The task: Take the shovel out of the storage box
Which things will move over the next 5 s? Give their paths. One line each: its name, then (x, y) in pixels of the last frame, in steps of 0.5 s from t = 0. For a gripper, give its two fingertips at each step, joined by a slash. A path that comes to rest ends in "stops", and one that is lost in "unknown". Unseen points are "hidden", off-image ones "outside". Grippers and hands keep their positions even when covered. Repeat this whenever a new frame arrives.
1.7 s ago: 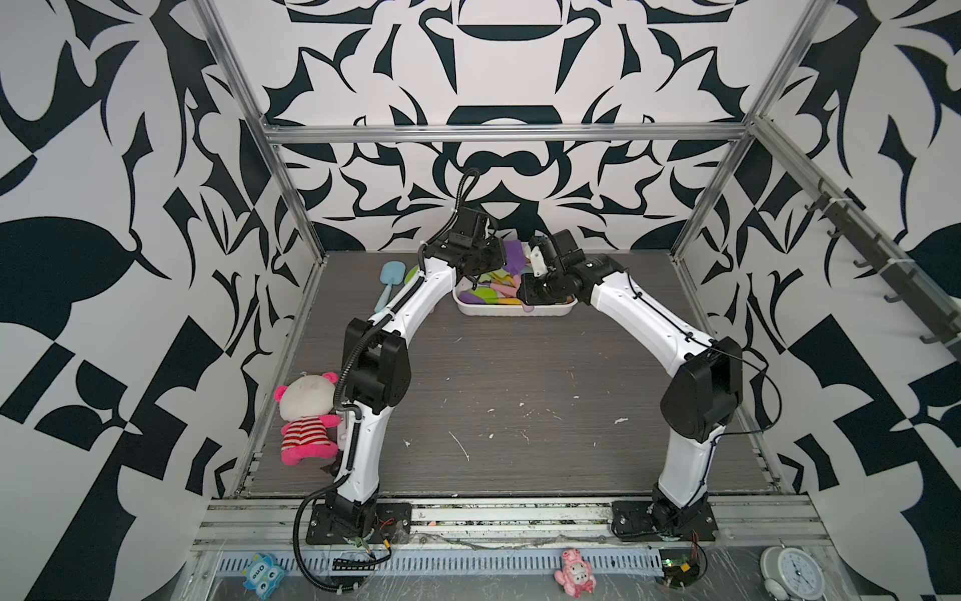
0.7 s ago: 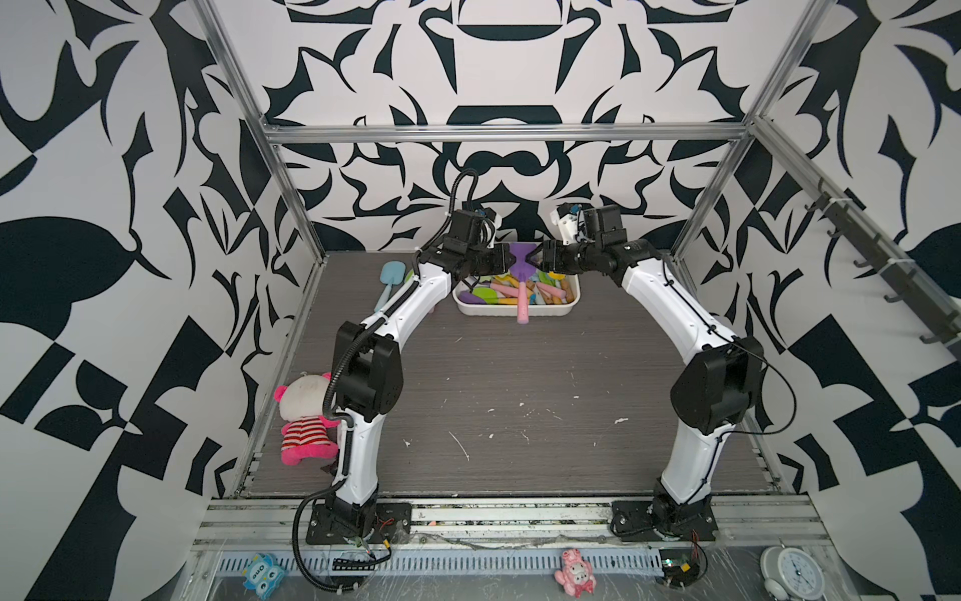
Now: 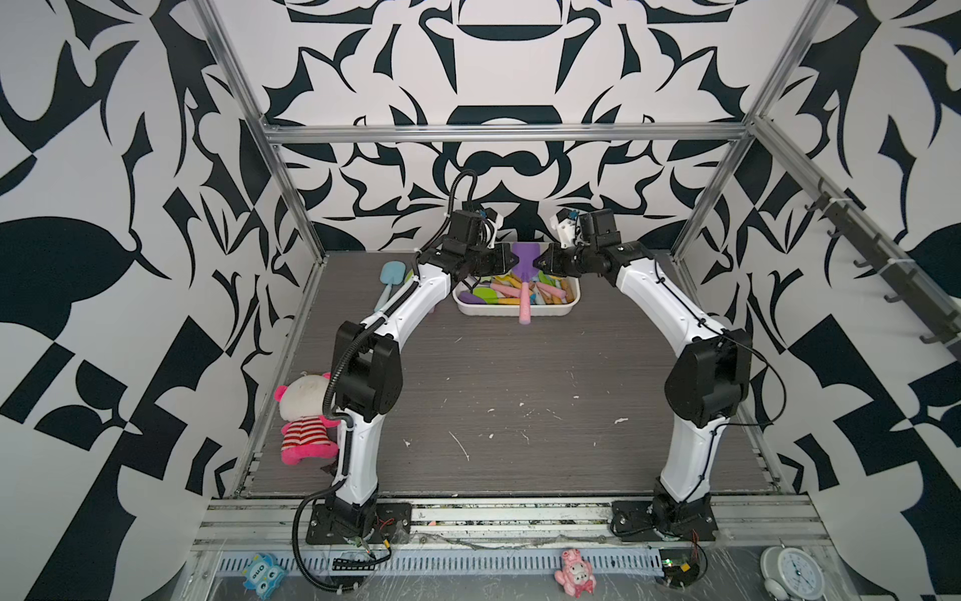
purple square shovel with pink handle: (526, 278) (531, 275) (534, 276) (537, 276) (535, 278) (532, 280) (505, 276) (437, 268) (380, 273) (364, 286) (367, 281)
robot's left gripper: (516, 259)/(517, 259) (507, 261)/(528, 257) (508, 279)/(540, 280) (515, 297)/(540, 303) (521, 300)/(531, 303) (519, 299)/(529, 302) (496, 307)/(505, 309) (423, 288)/(433, 289) (368, 293)/(378, 293) (353, 304)/(362, 304) (356, 296)/(365, 296)
robot's right gripper: (533, 264)/(534, 264) (540, 261)/(541, 261) (551, 260)/(551, 260) (548, 265)/(549, 265) (548, 266)/(548, 267) (544, 265)/(548, 267) (537, 255)/(565, 261) (547, 267)/(579, 271) (546, 271)/(579, 275) (534, 271)/(566, 276) (521, 275)/(552, 279)

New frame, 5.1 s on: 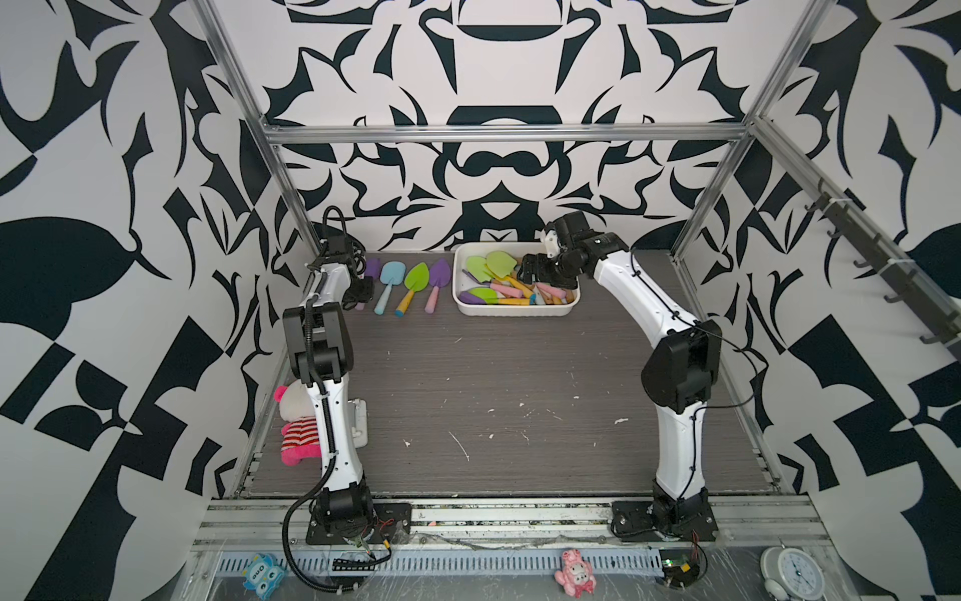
light blue shovel with pale handle: (533, 278) hidden hidden hidden (536, 281) (538, 284) (538, 284) (539, 279) (542, 268) (538, 237) (527, 219)
robot's left gripper: (357, 296)/(366, 296) (351, 297)/(373, 297) (334, 275)/(365, 272) (348, 271)/(381, 263) (393, 271)/(424, 266) (436, 278)/(464, 272) (453, 270)/(480, 263) (449, 259)/(478, 253) (459, 247)/(485, 238) (500, 248)/(520, 236) (519, 237)/(532, 226)
robot's right gripper: (519, 277)/(550, 281) (521, 283)/(550, 286) (517, 283)/(539, 286) (519, 282)/(533, 284) (525, 283)/(530, 284) (531, 279)/(532, 279) (531, 286)/(548, 286) (537, 295)/(544, 295) (545, 284)/(552, 283) (537, 257)/(543, 257) (525, 239)/(529, 241)

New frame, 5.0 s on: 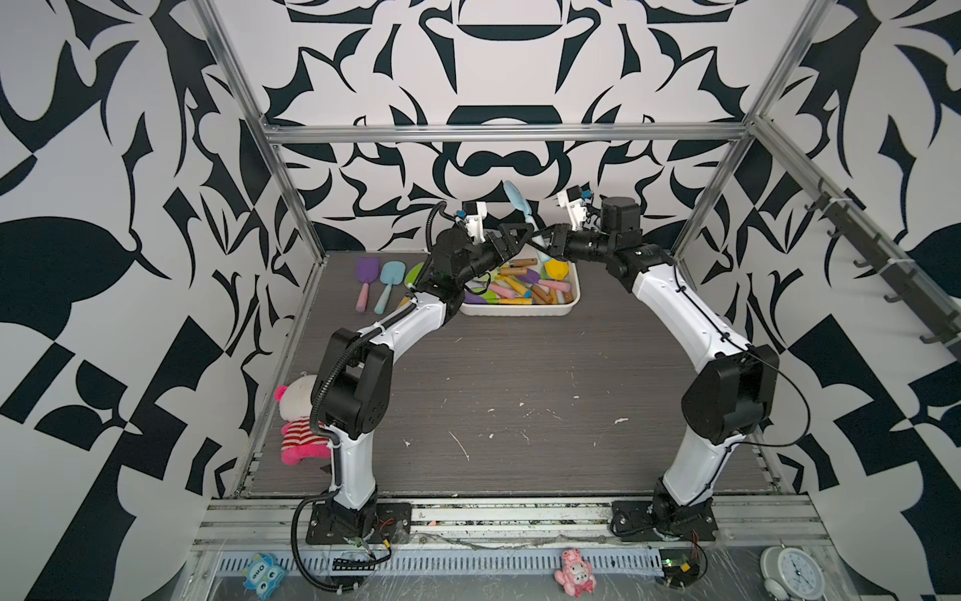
light blue shovel with pale handle: (527, 219) (524, 219) (524, 221) (524, 221) (515, 230) (483, 237) (426, 258) (368, 279) (333, 291) hidden hidden
robot's left gripper: (519, 237)/(532, 226) (521, 226)/(527, 218) (525, 225)/(527, 222) (525, 226)/(526, 223) (517, 230)/(519, 227) (483, 237)/(486, 234) (406, 258)/(413, 256) (347, 278)/(355, 277) (316, 287)/(325, 287) (325, 277)/(332, 278) (329, 279)/(337, 279)
robot's right gripper: (525, 239)/(529, 241) (522, 241)/(525, 242) (521, 245)/(524, 246) (521, 246)/(524, 248) (519, 246)/(525, 248) (522, 243)/(532, 246) (530, 248)/(544, 251) (530, 252)/(545, 256) (526, 260)/(542, 266) (526, 267)/(542, 274) (525, 272)/(542, 279)

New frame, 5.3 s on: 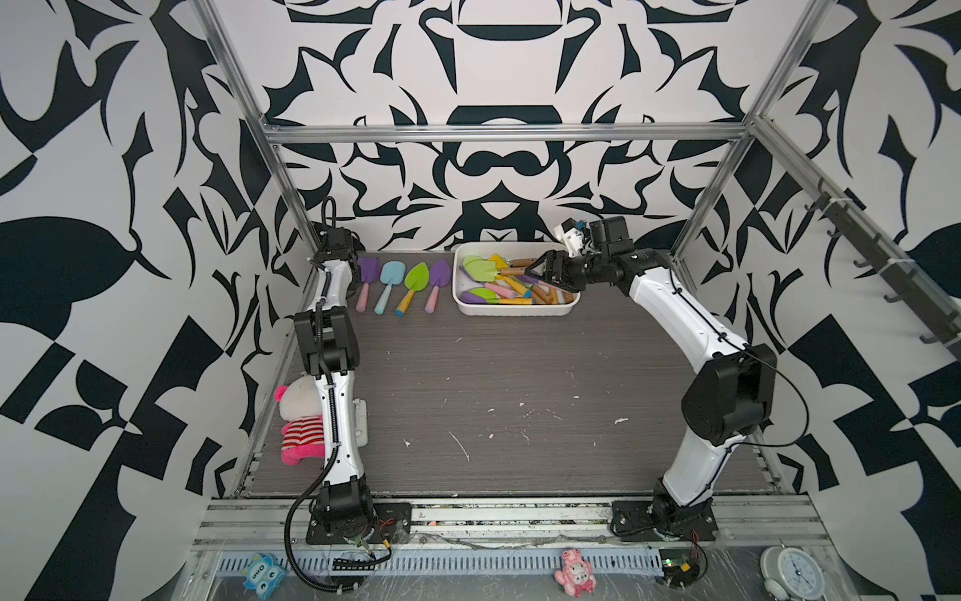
purple pointed shovel with pink handle: (545, 281) (545, 281) (545, 281) (545, 281) (545, 278) (545, 276) (545, 277) (546, 277) (547, 277) (551, 279) (563, 271)
robot's left gripper: (332, 283)/(345, 283) (326, 273)/(354, 269) (317, 247)/(351, 239) (304, 235)/(348, 224) (319, 257)/(363, 250) (361, 258)/(403, 257) (395, 262)/(434, 266) (404, 262)/(442, 266) (405, 264)/(443, 268) (406, 262)/(444, 264) (414, 262)/(450, 261)
robot's right gripper: (525, 272)/(543, 279) (527, 271)/(545, 279) (537, 269)/(557, 276) (539, 276)/(560, 283) (539, 281)/(559, 286) (541, 274)/(561, 276) (543, 265)/(563, 267) (544, 283)/(558, 284) (544, 289)/(551, 289) (552, 292)/(560, 293) (561, 286)/(569, 288)

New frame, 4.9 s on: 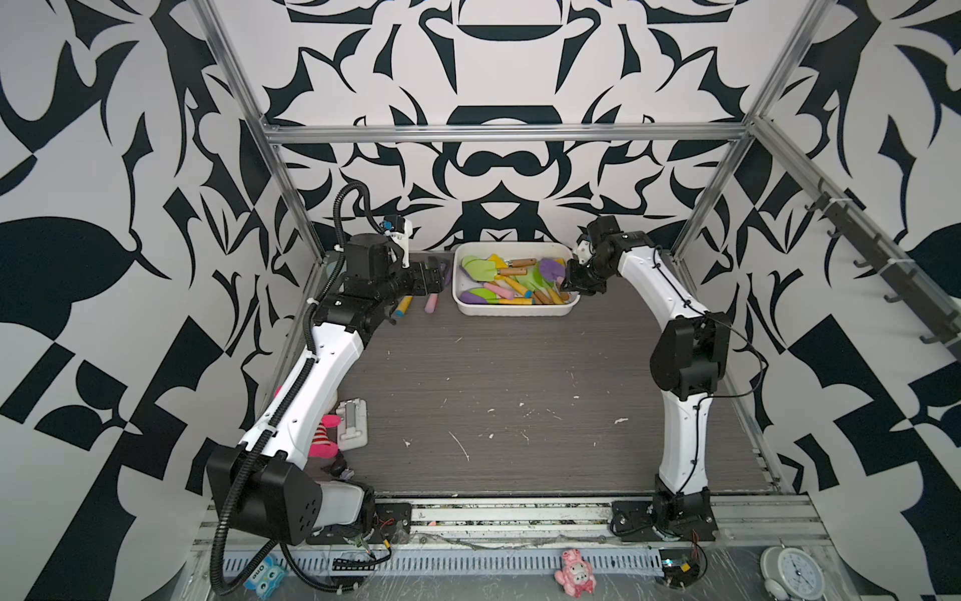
purple pointed shovel with pink handle: (562, 275) (572, 259) (594, 257) (610, 267) (614, 283) (613, 307) (583, 318) (557, 319) (550, 316) (528, 320) (450, 335)
robot's left gripper: (413, 263)/(449, 263) (418, 256)/(453, 255) (421, 253)/(456, 253) (424, 253)/(458, 253) (427, 251)/(461, 252) (439, 259)/(472, 256) (493, 297)/(522, 289) (522, 313)/(545, 300) (537, 310)/(547, 304) (533, 306)/(534, 305) (447, 315)/(448, 314)
robot's right gripper: (561, 289)/(569, 291) (569, 275)/(577, 278) (596, 279)/(604, 283) (607, 286)/(614, 290) (613, 303)/(620, 307) (617, 334)/(625, 339) (578, 347)/(585, 350) (558, 348)/(565, 351) (550, 343)/(557, 346) (542, 341)/(555, 346) (536, 309)/(561, 315)

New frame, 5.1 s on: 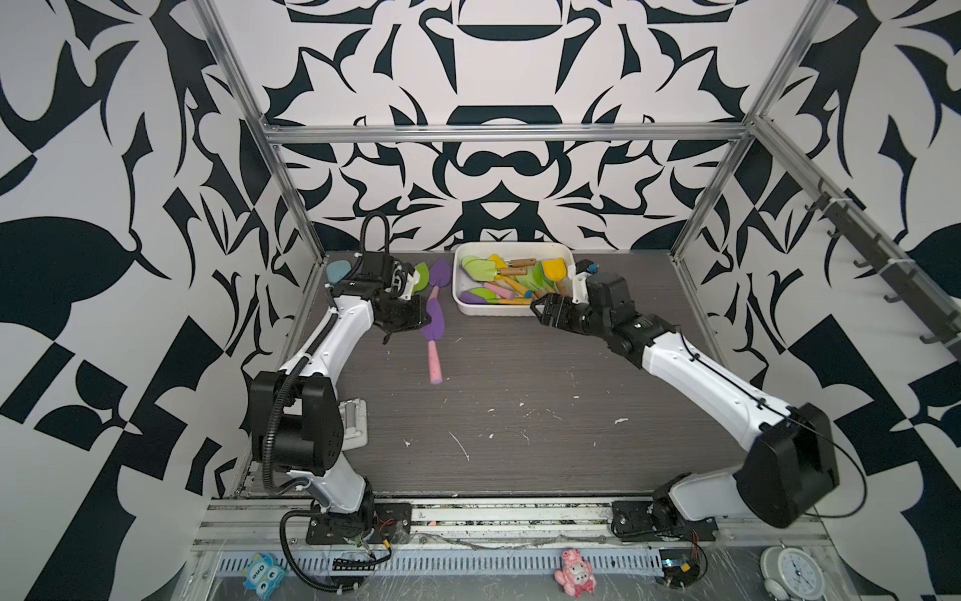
purple pointed shovel with pink handle: (434, 338) (413, 349) (396, 358) stops
yellow shovel with blue-tipped handle: (510, 276) (510, 276) (510, 276) (510, 276) (510, 276) (510, 274) (519, 276) (535, 280) (545, 280) stops
robot's left gripper: (430, 320)/(431, 320) (394, 343)/(396, 343) (390, 343)/(395, 343) (376, 343)/(393, 343) (363, 336)/(387, 335) (363, 304)/(391, 299) (425, 283)/(449, 273) (492, 296)/(511, 279) (516, 278)/(532, 260) (525, 272)/(537, 258) (536, 270)/(537, 269)
robot's right gripper: (534, 305)/(559, 312) (512, 295)/(533, 299) (515, 281)/(534, 285) (513, 287)/(525, 290) (513, 289)/(524, 292) (510, 293)/(516, 295) (521, 289)/(528, 291) (540, 297)/(548, 300) (554, 290)/(562, 294) (552, 301)/(559, 305) (550, 305)/(557, 309)

